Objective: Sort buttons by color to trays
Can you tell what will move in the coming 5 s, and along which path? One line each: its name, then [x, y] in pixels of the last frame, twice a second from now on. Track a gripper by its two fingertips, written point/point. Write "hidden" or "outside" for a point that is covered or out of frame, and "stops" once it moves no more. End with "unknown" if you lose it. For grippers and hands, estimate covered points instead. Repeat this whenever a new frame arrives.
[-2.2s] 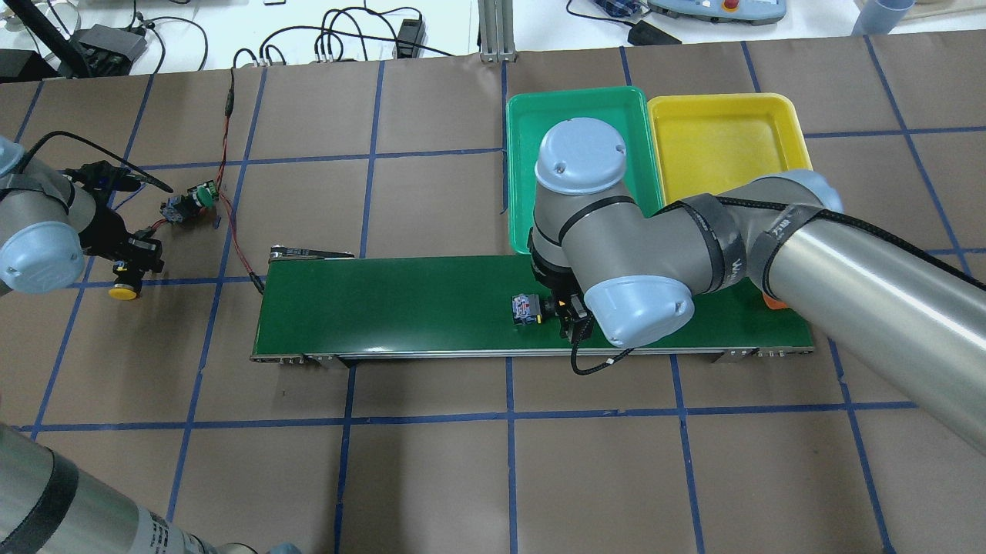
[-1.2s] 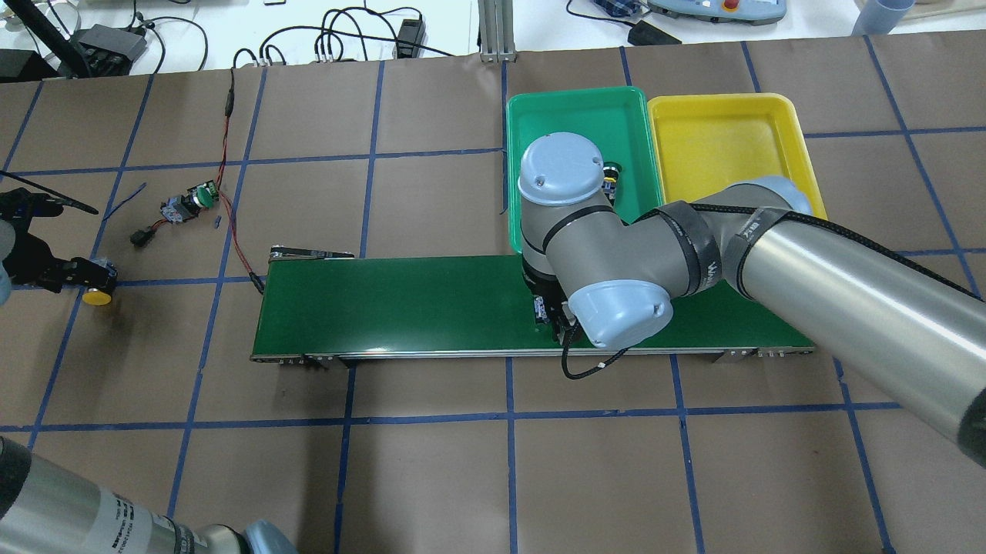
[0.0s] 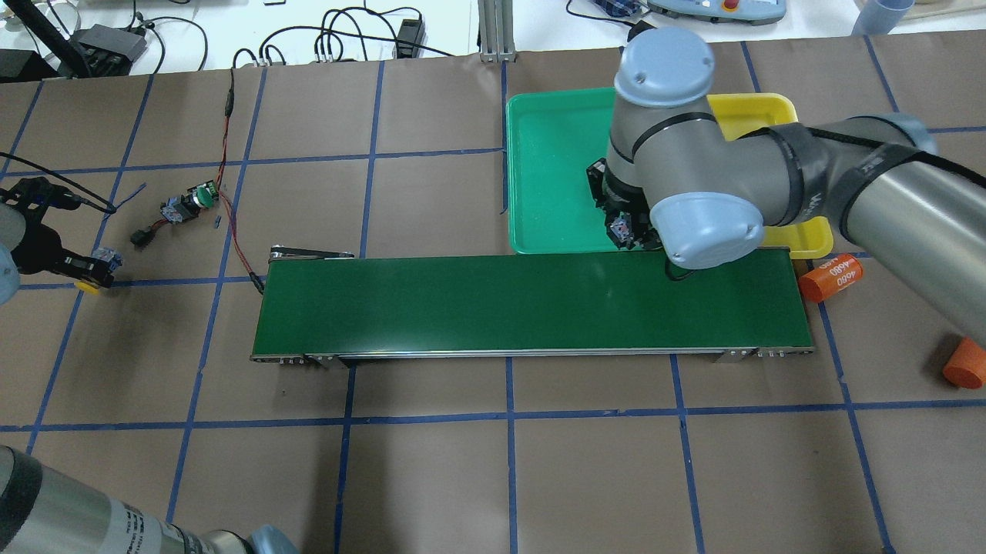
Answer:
yellow push button: [635, 220] [717, 189] [767, 176] [765, 194] [758, 208] [758, 208] hidden hidden hidden hidden hidden
yellow push button: [97, 269] [195, 254] [304, 258] [356, 291] [367, 306] [376, 306] [386, 306] [397, 306] [407, 306] [417, 306] [427, 306]
green push button: [188, 203] hidden hidden hidden hidden [188, 203] [189, 203] [190, 203] [191, 203] [195, 199] [233, 209]
robot's left gripper: [95, 278]/[111, 281] [175, 258]/[189, 266] [301, 257]/[310, 271] [343, 296]/[355, 325] [288, 268]/[315, 311] [192, 205]/[227, 239] [155, 181]/[189, 209] [154, 193]/[185, 219] [169, 203]/[188, 221] [181, 205]/[191, 216] [207, 217]/[214, 228]
robot's right gripper: [615, 224]/[633, 243] [715, 187]/[740, 200] [750, 186]/[776, 194] [750, 185]/[795, 197] [751, 188]/[815, 205] [761, 204]/[835, 233] [753, 244]/[827, 281] [704, 261]/[768, 306] [690, 255]/[748, 303] [686, 248]/[740, 296] [686, 247]/[739, 295]

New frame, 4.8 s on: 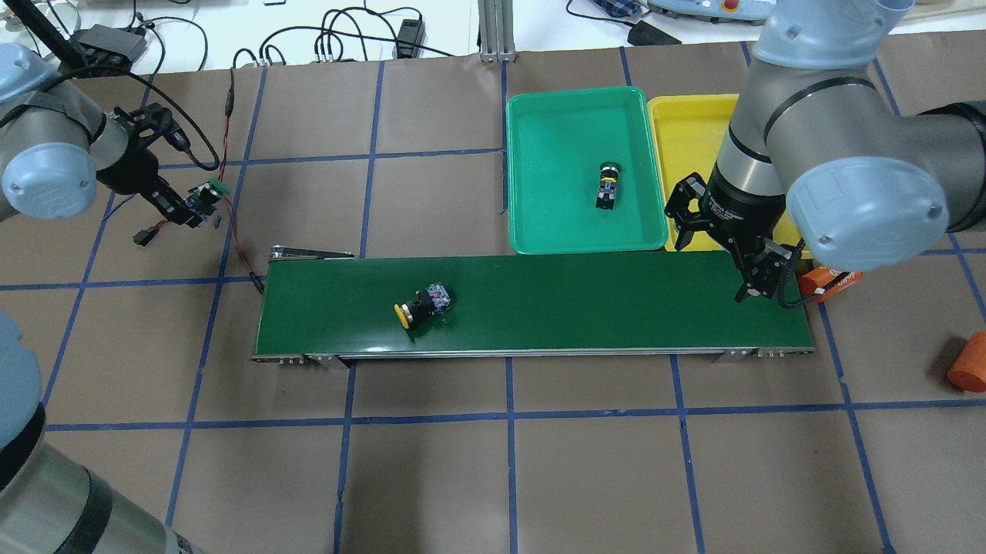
yellow push button: [424, 306] [433, 306] [443, 306] [453, 305] [464, 305] [474, 305] [484, 305] [494, 305] [505, 305] [515, 305] [525, 305]
green push button: [203, 197] [280, 228] [331, 262] [379, 297] [402, 308] [411, 308] [421, 308] [431, 308] [441, 308] [452, 308] [462, 308]
robot's left gripper: [189, 210]/[199, 221] [257, 233]/[260, 248] [333, 297]/[334, 320] [322, 259]/[335, 310] [307, 195]/[342, 240] [270, 159]/[328, 188] [239, 167]/[313, 176] [234, 146]/[312, 142] stops
robot's right gripper: [686, 248]/[739, 295] [686, 244]/[740, 292] [686, 229]/[739, 277] [687, 232]/[741, 280] [666, 240]/[713, 292] [643, 248]/[684, 301] [630, 236]/[668, 289] [584, 236]/[622, 288] [568, 255]/[604, 305] [544, 260]/[577, 310] [540, 267]/[573, 316]

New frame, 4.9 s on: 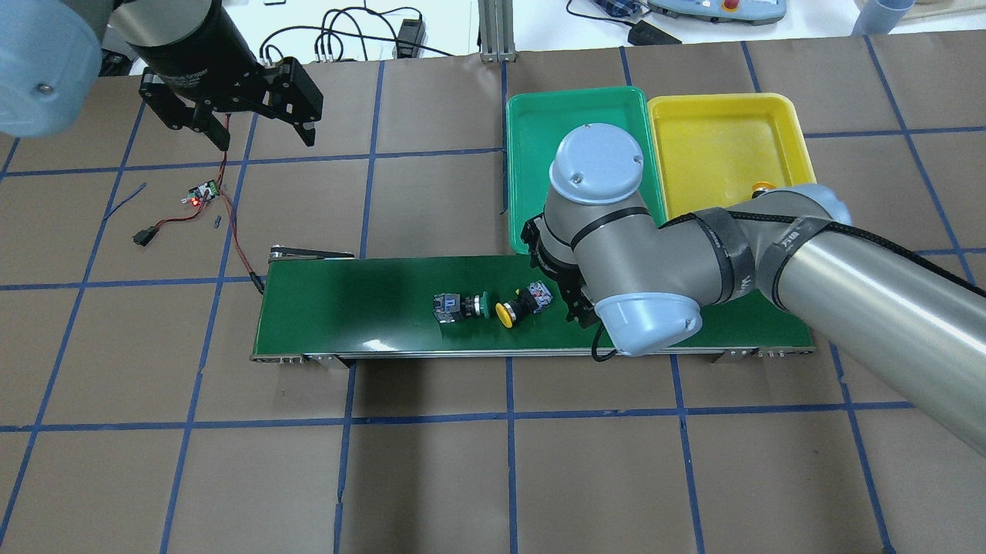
yellow push button: [524, 305] [535, 305] [546, 305] [576, 285] [643, 246] [722, 189] [740, 155] [720, 175] [715, 186] hidden hidden
green push button: [461, 308] [472, 308] [483, 306] [494, 306] [505, 306] [515, 306] [526, 306] [536, 306] [546, 305] [557, 305] [568, 305]
robot's left gripper: [232, 144]/[310, 139] [230, 144]/[308, 139] [227, 143]/[306, 138] [222, 142]/[301, 137] [221, 142]/[299, 136] [220, 142]/[299, 136] [220, 142]/[299, 136] [219, 142]/[298, 137] [217, 142]/[296, 136] [209, 141]/[287, 133] [206, 141]/[285, 134]
robot's right gripper: [541, 266]/[573, 315] [537, 276]/[569, 324] [541, 279]/[569, 318] [566, 277]/[583, 296] [640, 230]/[663, 245] [736, 166]/[763, 177] [734, 138]/[758, 146] [721, 143]/[751, 152] [713, 135]/[766, 153] [718, 167]/[777, 199] [667, 216]/[706, 270]

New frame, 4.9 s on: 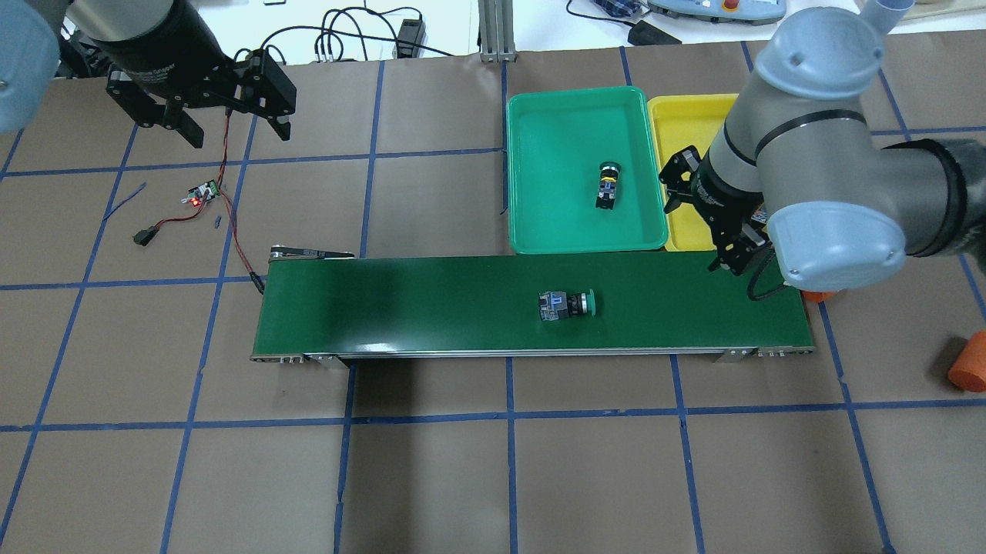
green push button: [567, 305] [578, 305] [589, 305] [598, 305] [607, 298] [609, 253] [612, 208] [578, 178] [560, 171] [541, 162] [539, 162]
robot's right gripper: [674, 210]/[715, 263] [610, 254]/[635, 310] [587, 271]/[608, 325] [587, 277]/[608, 329] [590, 290]/[604, 318] [606, 256]/[618, 273] [596, 202]/[612, 216] [561, 170]/[579, 178] [544, 169]/[564, 173] [534, 160]/[584, 172] [600, 155]/[658, 171]

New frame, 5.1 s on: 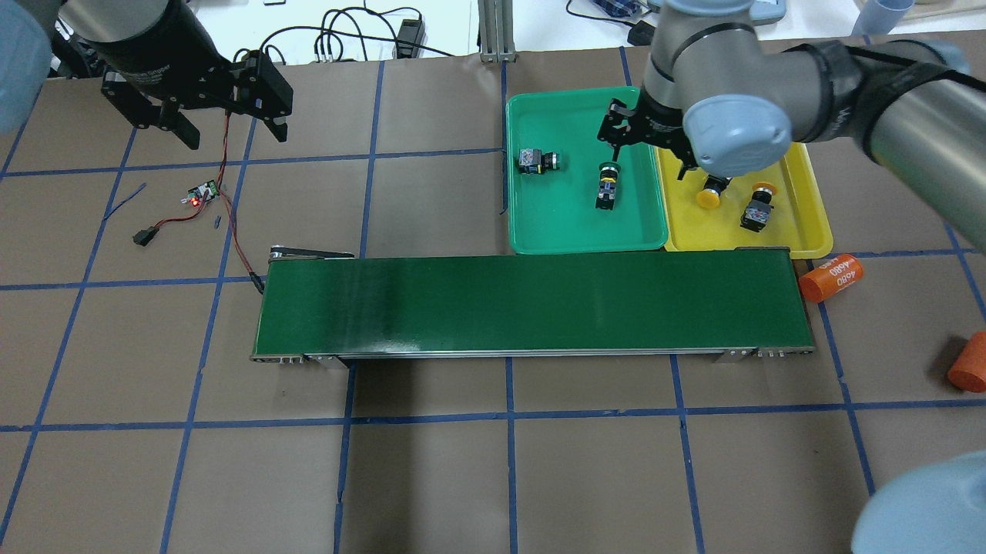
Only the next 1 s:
robot's right gripper: [621, 155]/[680, 173] [704, 163]/[770, 188] [699, 212]/[782, 224]

